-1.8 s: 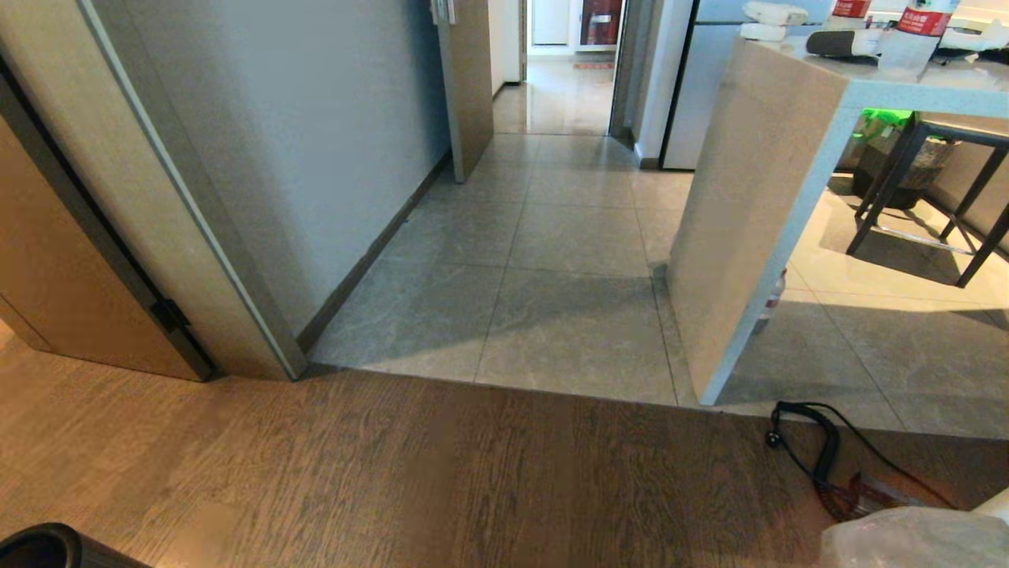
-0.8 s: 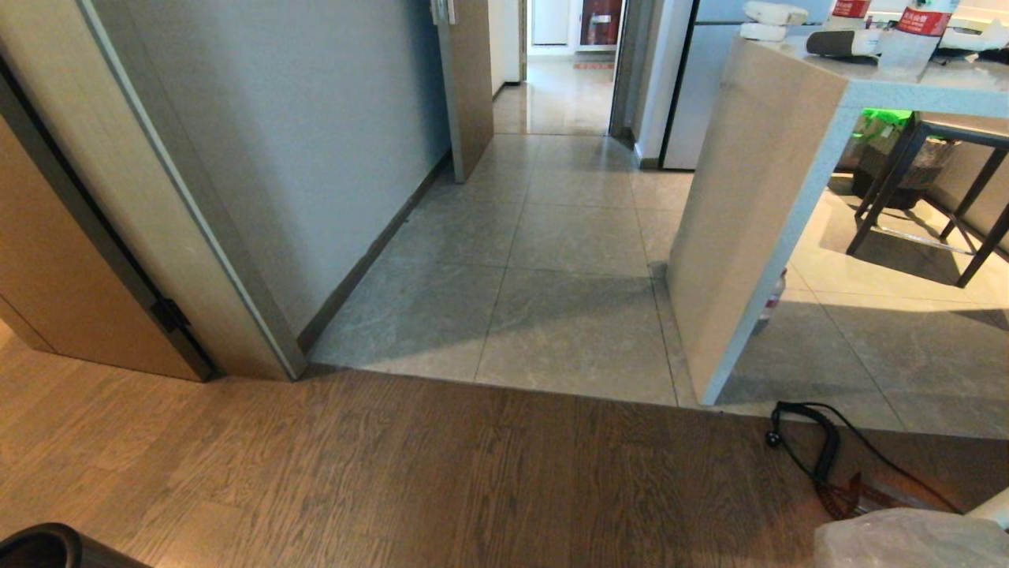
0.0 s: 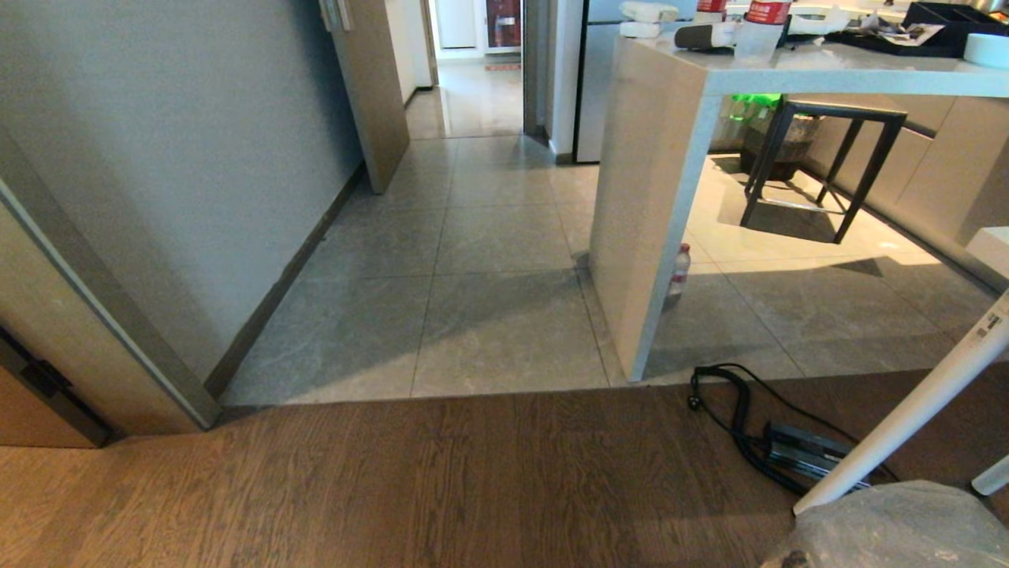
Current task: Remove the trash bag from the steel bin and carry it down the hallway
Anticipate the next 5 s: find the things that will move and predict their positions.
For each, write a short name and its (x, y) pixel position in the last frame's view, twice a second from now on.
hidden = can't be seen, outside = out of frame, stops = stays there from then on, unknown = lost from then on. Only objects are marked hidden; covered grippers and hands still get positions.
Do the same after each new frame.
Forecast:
translucent plastic trash bag: (899, 529) (924, 539) (920, 545) (899, 527) (920, 545) (892, 521) (919, 547) stops

